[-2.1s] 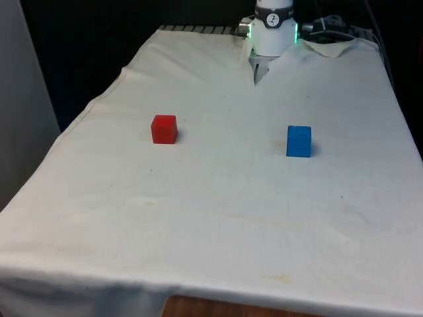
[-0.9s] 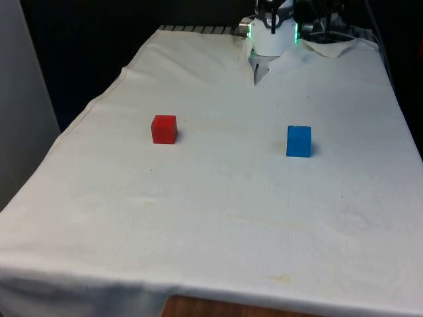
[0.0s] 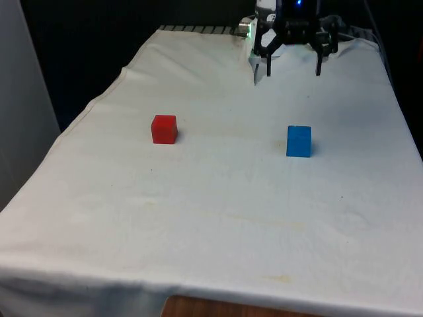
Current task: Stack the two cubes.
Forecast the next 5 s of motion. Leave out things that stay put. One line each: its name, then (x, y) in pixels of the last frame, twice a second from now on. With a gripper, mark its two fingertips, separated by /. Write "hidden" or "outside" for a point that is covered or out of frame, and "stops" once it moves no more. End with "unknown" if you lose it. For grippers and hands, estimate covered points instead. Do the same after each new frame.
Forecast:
blue cube: (299, 141) (299, 141) (299, 141) (299, 141) (299, 141) (294, 141) (294, 137) (286, 126) (275, 112) (264, 98) (249, 89)
robot gripper: (268, 75)/(318, 75) (269, 98)/(317, 98) (272, 117)/(318, 117) (276, 136)/(320, 136) (276, 143)/(312, 143) (280, 145)/(307, 145) (280, 140)/(308, 141) (272, 129)/(300, 130) (261, 115)/(289, 116) (250, 101)/(279, 103) (235, 91)/(264, 93)

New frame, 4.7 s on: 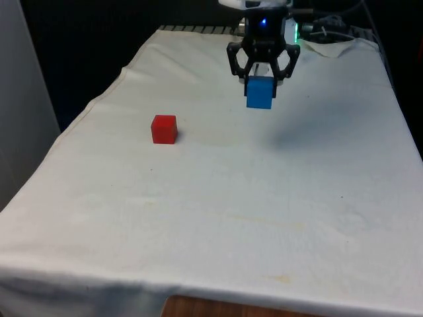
blue cube: (260, 92) (242, 86) (225, 80) (208, 80) (192, 81) (178, 84) (169, 85) (169, 89) (166, 94) (164, 99) (163, 104)
robot gripper: (245, 95)/(274, 97) (228, 89)/(257, 91) (211, 82)/(239, 84) (195, 82)/(223, 84) (179, 84)/(206, 86) (165, 86)/(191, 89) (155, 87)/(182, 90) (155, 90)/(182, 93) (153, 96)/(180, 99) (151, 101)/(177, 105) (150, 106)/(176, 109)

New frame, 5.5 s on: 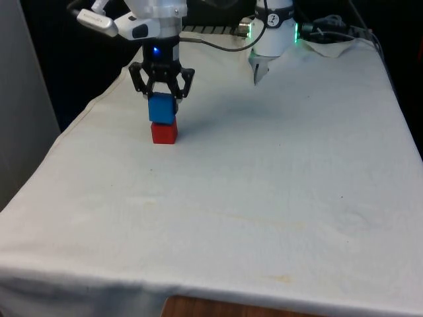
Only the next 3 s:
robot gripper: (149, 109)/(175, 113) (150, 112)/(176, 116) (144, 108)/(182, 113) (142, 100)/(182, 104) (140, 90)/(182, 94) (138, 78)/(181, 82) (136, 69)/(180, 73)

